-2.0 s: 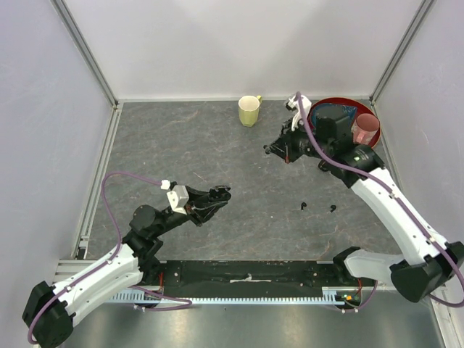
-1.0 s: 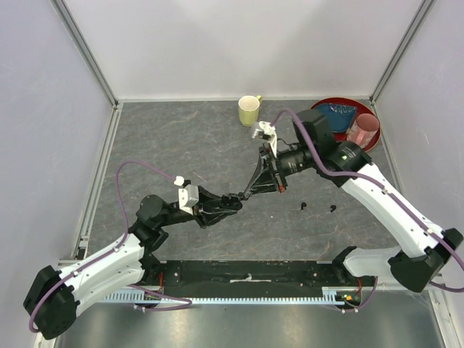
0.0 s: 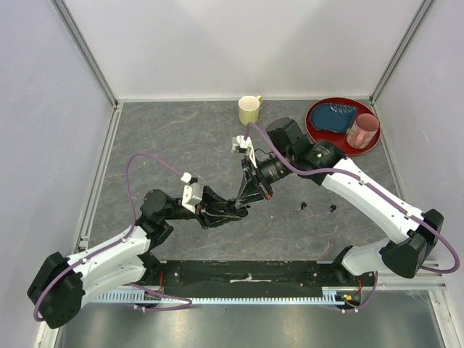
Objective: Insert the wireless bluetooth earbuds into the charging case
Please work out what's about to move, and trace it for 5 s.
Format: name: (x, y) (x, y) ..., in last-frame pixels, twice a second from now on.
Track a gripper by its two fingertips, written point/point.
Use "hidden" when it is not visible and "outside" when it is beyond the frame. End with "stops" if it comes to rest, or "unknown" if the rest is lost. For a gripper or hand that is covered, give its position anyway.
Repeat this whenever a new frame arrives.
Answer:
black oval charging case: (238, 208) (239, 210) (238, 210) (237, 207) (235, 206) (231, 196) (230, 190) (232, 188) (234, 178) (239, 167) (243, 159)
robot's left gripper: (242, 210)/(241, 217) (243, 212)/(242, 218) (243, 212)/(242, 218) (242, 208)/(242, 214) (239, 205)/(240, 212) (235, 194)/(236, 200) (233, 190)/(235, 195) (234, 189)/(237, 194) (238, 173)/(241, 175) (242, 171)/(245, 169) (246, 163)/(249, 161)
robot's right gripper: (236, 204)/(236, 204) (234, 207)/(234, 207) (233, 208)/(233, 206) (232, 203)/(233, 197) (232, 187)/(233, 183) (236, 175)/(241, 171) (228, 176)/(233, 173) (225, 180)/(231, 176) (263, 159)/(279, 159) (275, 164)/(292, 166) (277, 168)/(294, 169)

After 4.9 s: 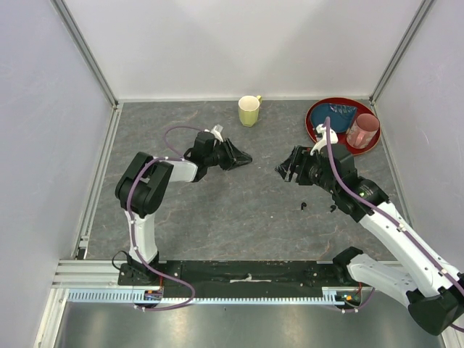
black oval charging case: (244, 158) (239, 164) (235, 165) (235, 165) (235, 165) (235, 165) (235, 165) (235, 165) (235, 165) hidden hidden
black gold-trimmed charging case: hidden hidden (326, 165) (326, 165) (326, 165) (325, 165) (322, 165) (310, 166) (286, 161) (269, 157) (267, 157)
robot's left gripper: (247, 162)/(250, 160) (240, 170)/(244, 167) (226, 174)/(233, 170) (213, 177)/(220, 175) (203, 186)/(211, 185) (192, 186)/(203, 184) (190, 187)/(204, 183) (196, 188)/(211, 184) (225, 172)/(242, 174) (248, 165)/(265, 169) (258, 157)/(272, 161)
robot's right gripper: (277, 167)/(294, 169) (285, 167)/(306, 170) (312, 161)/(333, 171) (322, 158)/(339, 172) (324, 153)/(338, 167) (323, 159)/(335, 170) (324, 161)/(331, 167) (310, 163)/(317, 171) (279, 153)/(282, 162) (269, 151)/(271, 161) (267, 152)/(268, 161)

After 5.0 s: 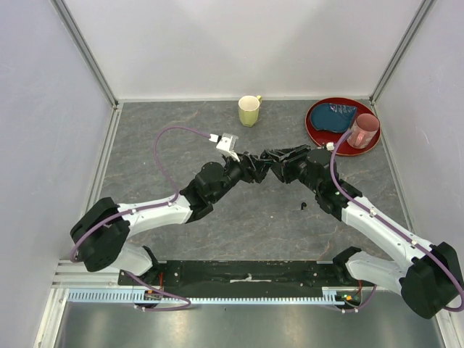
black gold-trimmed charging case: (267, 157) (267, 157) (266, 157) (262, 159) (236, 159) (238, 170) (239, 172) (239, 173) (240, 174) (241, 171) (241, 167)
robot's left gripper: (259, 157)/(273, 160) (264, 157)/(274, 159) (269, 157)/(273, 158) (265, 160)/(269, 161) (236, 160)/(238, 164) (241, 171)/(242, 175) (241, 172)/(242, 176) (241, 174)/(242, 178) (242, 175)/(243, 179) (242, 168)/(243, 175) (243, 166)/(245, 173)
robot's right gripper: (267, 152)/(268, 161) (267, 151)/(268, 161) (267, 152)/(268, 161) (264, 147)/(269, 165) (252, 155)/(257, 170) (242, 163)/(244, 176) (239, 168)/(241, 180) (238, 167)/(238, 179) (239, 169)/(238, 179) (240, 166)/(238, 176) (241, 161)/(238, 171)

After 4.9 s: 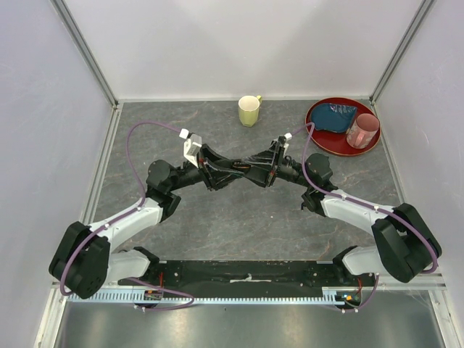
black gold-trimmed charging case: (241, 167) (242, 166) (242, 168) (241, 168) (241, 169) (241, 170) (241, 170) (239, 175) (234, 181) stops
robot's left gripper: (243, 166)/(244, 173) (246, 165)/(247, 169) (248, 168)/(249, 173) (248, 169)/(249, 173) (248, 169)/(249, 175) (246, 171)/(248, 176) (246, 172)/(247, 176) (245, 177)/(246, 182) (240, 182)/(241, 188) stops
robot's right gripper: (241, 161)/(238, 171) (242, 161)/(238, 171) (241, 163)/(238, 173) (241, 163)/(238, 173) (241, 164)/(238, 174) (241, 165)/(237, 175) (241, 165)/(237, 175) (242, 163)/(238, 177) (246, 158)/(256, 162) (241, 176)/(254, 172) (236, 183)/(249, 177)

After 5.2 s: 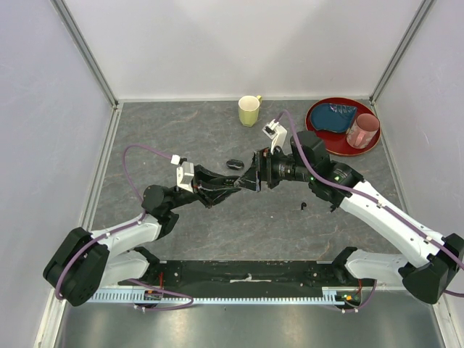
robot's left gripper: (240, 181)/(240, 187) (238, 184)/(239, 190) (237, 186)/(238, 192) (234, 188)/(235, 194) (237, 184)/(238, 190) (239, 179)/(240, 185) (239, 174)/(240, 180) stops
robot's right gripper: (236, 183)/(249, 177) (234, 175)/(248, 169) (234, 171)/(248, 167) (276, 142)/(293, 143) (243, 175)/(252, 175) (238, 170)/(239, 182) (237, 171)/(235, 182) stops

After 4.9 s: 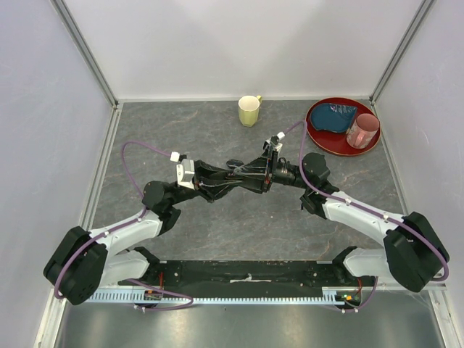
black gold-trimmed charging case: (234, 175) (235, 175) (232, 175) (231, 175) (230, 176) (229, 178) (229, 182) (225, 185) (223, 188) stops
robot's left gripper: (242, 175)/(243, 180) (242, 174)/(243, 179) (238, 172)/(240, 178) (238, 174)/(239, 179) (238, 176)/(240, 181) (237, 181)/(238, 187) (237, 185)/(238, 191) (231, 188)/(232, 194) stops
robot's right gripper: (234, 172)/(233, 180) (235, 171)/(233, 180) (235, 165)/(237, 174) (238, 173)/(251, 172) (237, 181)/(251, 178) (237, 174)/(250, 173) (239, 164)/(251, 164) (321, 168)/(335, 177) (339, 196)/(350, 204) (334, 201)/(343, 208) (331, 202)/(341, 208)

